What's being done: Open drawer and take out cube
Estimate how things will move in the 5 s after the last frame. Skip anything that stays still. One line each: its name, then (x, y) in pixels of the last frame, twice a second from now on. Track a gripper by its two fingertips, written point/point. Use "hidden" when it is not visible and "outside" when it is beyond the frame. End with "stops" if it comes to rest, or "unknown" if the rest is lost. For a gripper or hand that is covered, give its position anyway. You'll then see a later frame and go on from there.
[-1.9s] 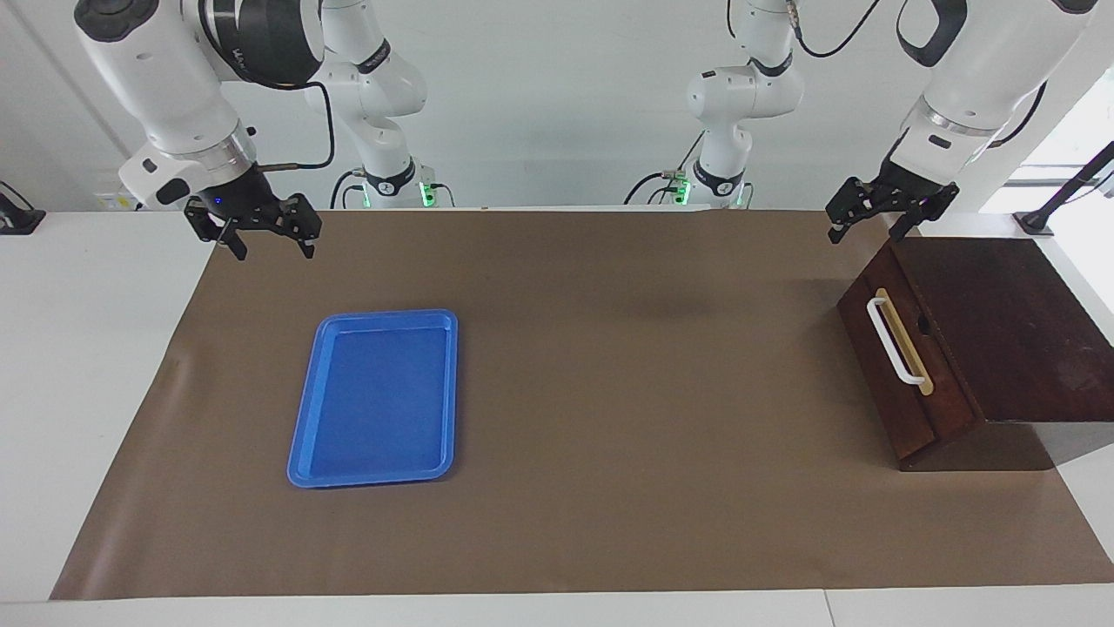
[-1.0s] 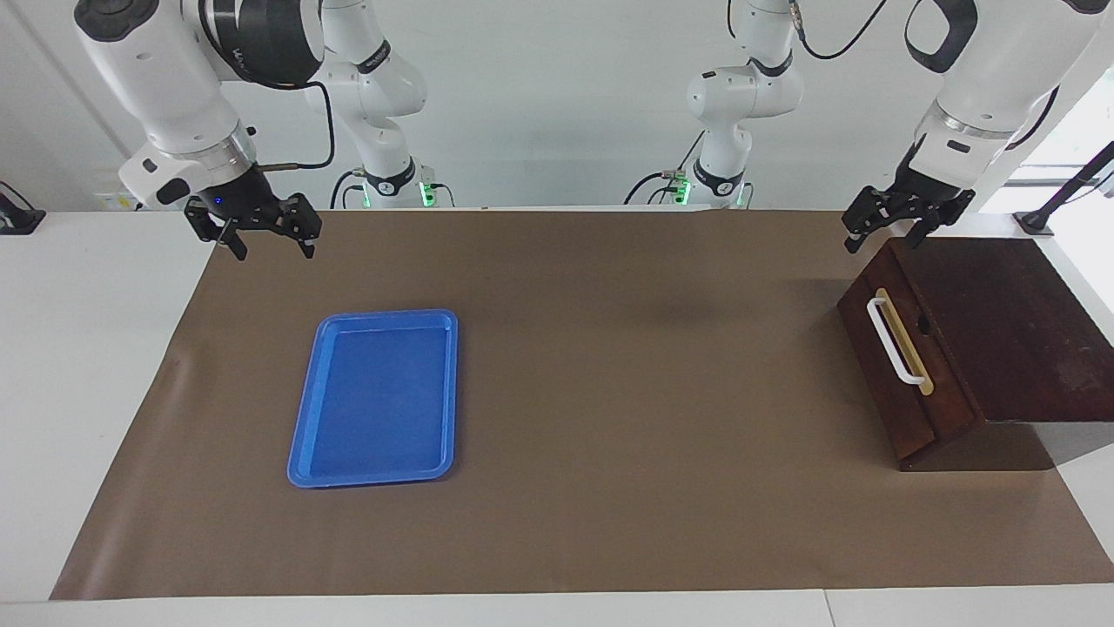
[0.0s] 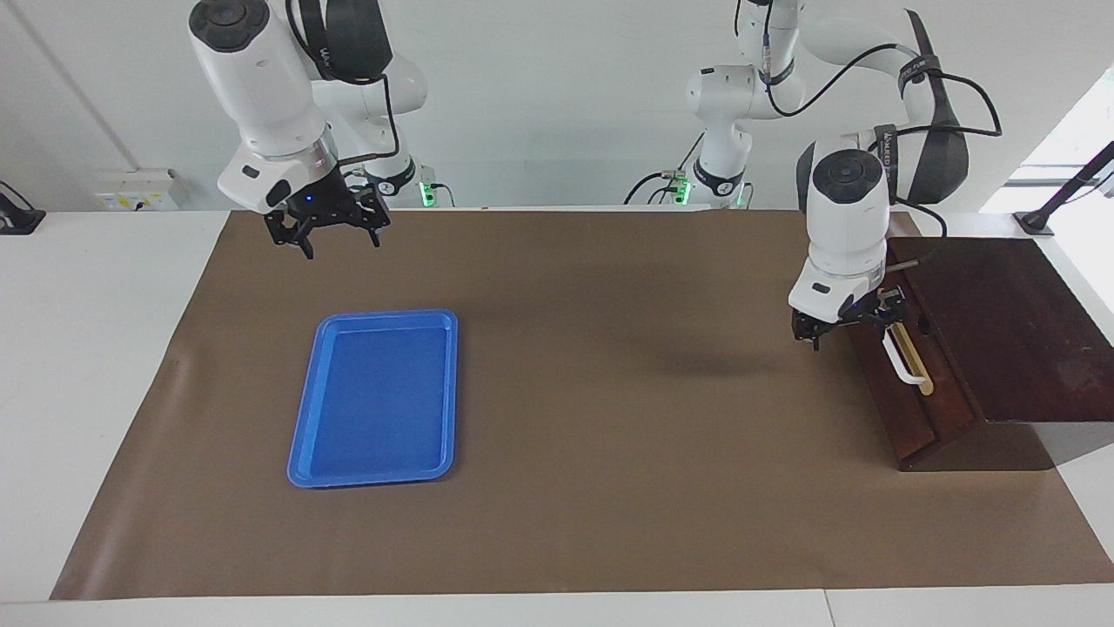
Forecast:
wooden drawer with white handle: (959, 350) (959, 350) (959, 350) (959, 350) (907, 350) (886, 351) stops
robot's left gripper: (820, 345)/(879, 334) (850, 356)/(908, 344) (847, 362)/(904, 352) (813, 370)/(870, 363) (773, 371)/(828, 363) (760, 370)/(814, 361) (757, 369)/(810, 358) (769, 363)/(822, 346) (859, 334)/(904, 312) (860, 324)/(905, 305) (850, 331)/(893, 310)
robot's right gripper: (311, 254)/(372, 243) (348, 270)/(401, 240) (406, 291)/(434, 243) (468, 315)/(476, 265) (540, 298)/(534, 253) (568, 283)/(557, 241) (593, 318)/(580, 280) (609, 324)/(596, 286) (631, 339)/(617, 301) (648, 342)/(633, 304) (659, 341)/(644, 303)

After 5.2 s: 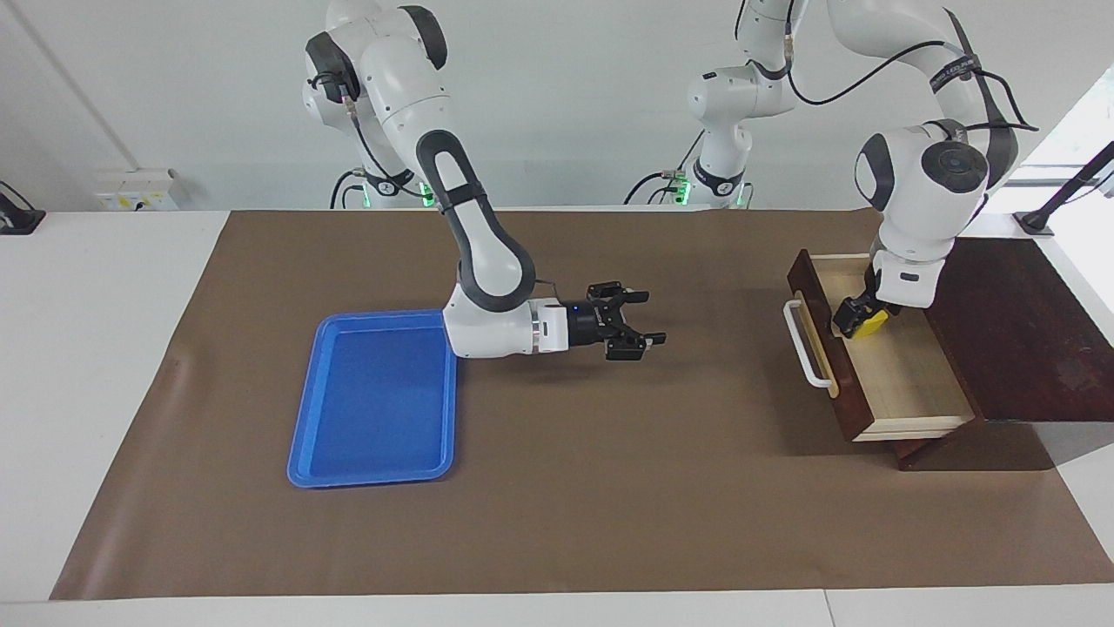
yellow cube: (862, 317) (863, 314) (879, 303) (859, 275) (785, 296) (724, 306) (695, 304) stops
robot's left gripper: (851, 333)/(893, 311) (858, 333)/(882, 320) (877, 324)/(902, 309) (870, 291)/(890, 270) (789, 322)/(785, 296) (726, 321)/(721, 296) (711, 321)/(705, 297) (708, 322)/(701, 298) (710, 323)/(703, 299) stops
robot's right gripper: (665, 337)/(649, 299) (677, 338)/(663, 299) (683, 343)/(671, 301) (684, 343)/(672, 301) (688, 341)/(675, 299) (692, 335)/(676, 295) (697, 336)/(681, 295) (699, 338)/(683, 298) (699, 338)/(685, 300) (703, 329)/(694, 305) (704, 328)/(695, 304)

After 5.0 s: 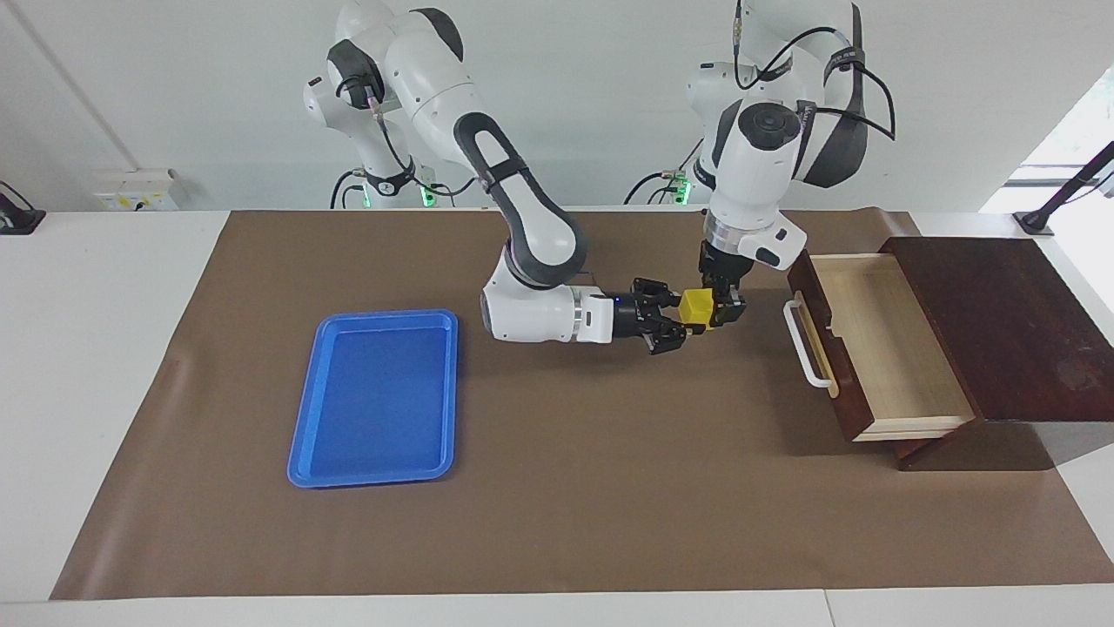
wooden drawer with white handle: (879, 352) (879, 352) (879, 352) (889, 351) (919, 350) (949, 349) (959, 348) stops
yellow cube: (696, 307) (701, 308) (696, 312) (648, 329) (549, 362) (454, 384) (414, 381) stops
robot's left gripper: (718, 325)/(709, 302) (727, 330)/(711, 291) (801, 328)/(779, 288) (826, 349)/(807, 309) (851, 351)/(832, 311) (924, 346)/(900, 307) (903, 325)/(890, 283) (864, 246)/(896, 214) (884, 209)/(928, 185) (877, 207)/(930, 192) (857, 212)/(912, 203)
robot's right gripper: (704, 328)/(695, 304) (706, 327)/(696, 303) (704, 329)/(696, 305) (664, 343)/(654, 317) (562, 381)/(555, 354) (445, 409)/(444, 381) (414, 402)/(413, 377) (416, 393)/(414, 369) (414, 401)/(411, 361) (397, 394)/(397, 348) (376, 377)/(384, 324)

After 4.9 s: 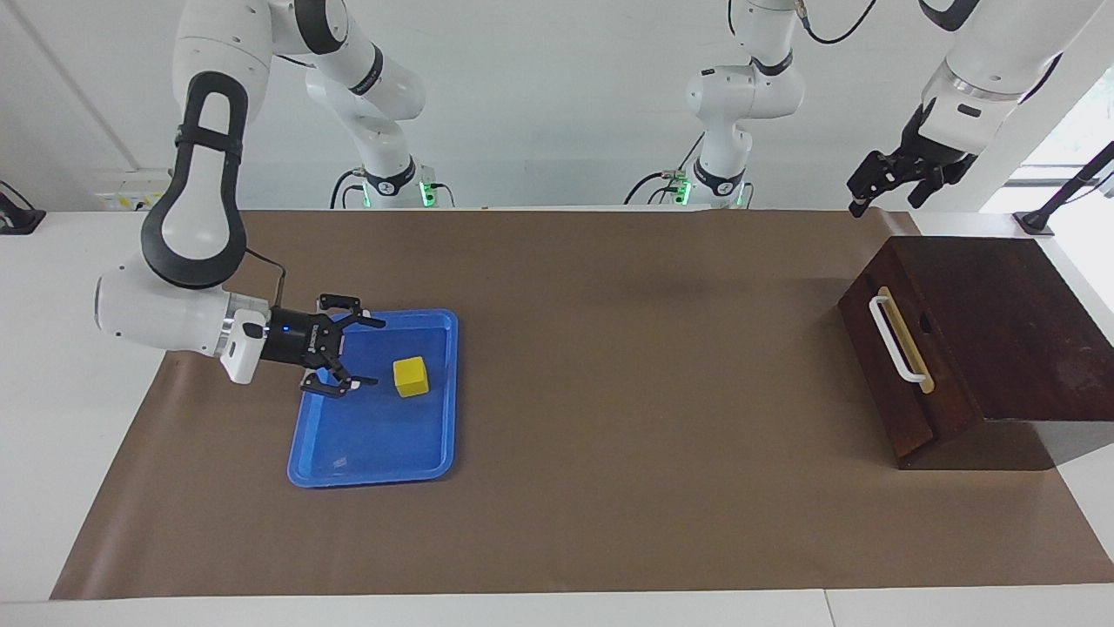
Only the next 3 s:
robot's right gripper: (377, 382)/(384, 329) (348, 347)/(375, 292) (298, 291)/(348, 248) (270, 220)/(333, 203) (258, 221)/(322, 217) (253, 229)/(317, 227) (244, 236)/(307, 235)

